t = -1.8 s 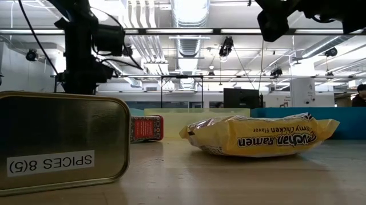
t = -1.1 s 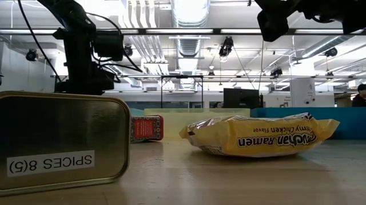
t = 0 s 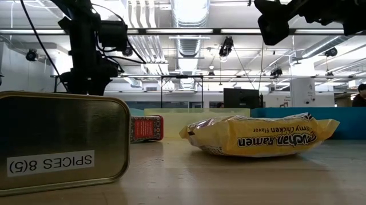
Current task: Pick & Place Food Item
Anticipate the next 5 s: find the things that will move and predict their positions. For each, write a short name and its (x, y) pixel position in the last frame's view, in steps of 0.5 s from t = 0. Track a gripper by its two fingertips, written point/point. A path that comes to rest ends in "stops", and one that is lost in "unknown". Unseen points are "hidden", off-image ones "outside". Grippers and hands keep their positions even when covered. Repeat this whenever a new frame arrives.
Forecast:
blue and white snack bag: hidden hidden hidden hidden hidden hidden hidden hidden hidden (55, 72) (130, 48)
robot's left gripper: (85, 108)/(99, 109) (83, 98)/(92, 97) (28, 86)/(5, 71) (19, 90)/(11, 85) (17, 107)/(1, 113) (20, 119)/(4, 130) (20, 127)/(2, 143) (8, 130)/(6, 132) (16, 111)/(15, 111) (69, 59)/(69, 59) (150, 29)/(150, 29)

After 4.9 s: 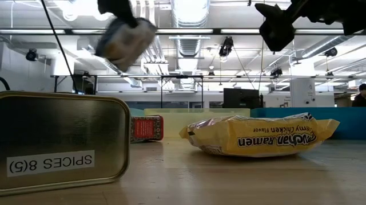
blue and white snack bag: (125, 43) (149, 66) (172, 88) (173, 104) (174, 110) (174, 112) hidden hidden hidden hidden hidden
robot's left gripper: (136, 29)/(136, 28) (172, 54)/(172, 53) (184, 76)/(185, 76) (179, 94)/(180, 94) (180, 100)/(180, 100) (179, 102)/(180, 101) (171, 110)/(173, 110) (170, 113)/(177, 111) (176, 88)/(186, 82) (140, 51)/(146, 42) (120, 32)/(116, 19)

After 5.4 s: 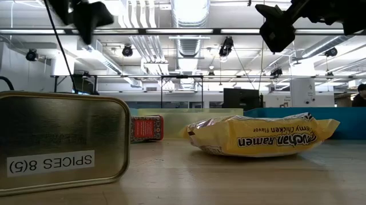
metal spoon with orange handle: hidden hidden hidden hidden hidden hidden hidden (34, 40) (106, 40) hidden hidden
gold tin with spices label: (56, 142) (56, 142) (56, 142) (56, 142) (56, 142) (56, 142) (59, 142) (69, 142) stops
robot's left gripper: (88, 45)/(67, 26) (19, 91)/outside (7, 97)/outside outside outside outside outside (3, 65)/outside (132, 35)/(132, 34) (152, 32)/(153, 30) outside
robot's right gripper: outside/(257, 7) outside/(257, 7) outside/(258, 7) outside/(257, 7) outside/(258, 7) outside/(258, 7) outside/(258, 7) outside/(257, 7) outside (258, 13)/(241, 23) outside

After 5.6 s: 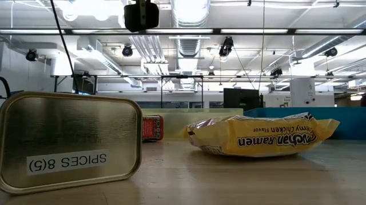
metal spoon with orange handle: hidden hidden hidden hidden (192, 2) (236, 33) (281, 58) (290, 83) (290, 108) hidden hidden
robot's left gripper: outside outside outside outside outside (119, 26)/(120, 12) (130, 14)/outside outside outside outside outside
robot's right gripper: outside outside outside outside (208, 6)/(208, 6) (241, 36)/(241, 36) (287, 62)/(287, 62) (303, 85)/(303, 85) (296, 106)/(296, 106) (295, 116)/(295, 116) (297, 132)/(297, 132)

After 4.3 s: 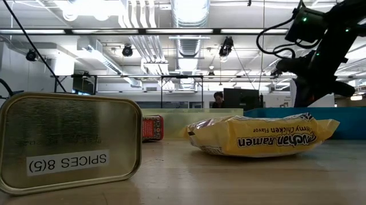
robot's left gripper: outside outside outside outside outside outside (80, 16)/outside outside outside outside outside
robot's right gripper: (297, 111)/(297, 111) (298, 128)/(298, 128) (289, 131)/(289, 131) (290, 135)/(290, 135) (288, 136)/(297, 136) (280, 123)/(296, 128) (286, 100)/(298, 108) (276, 90)/(284, 99) (262, 87)/(269, 97) (268, 99)/(275, 109) (269, 100)/(276, 110)

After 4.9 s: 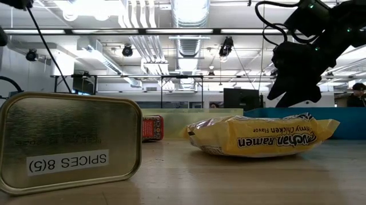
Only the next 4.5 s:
robot's right gripper: (269, 100)/(276, 109) (270, 100)/(277, 110) (275, 108)/(282, 117) (266, 98)/(272, 109) (263, 91)/(268, 102) stops

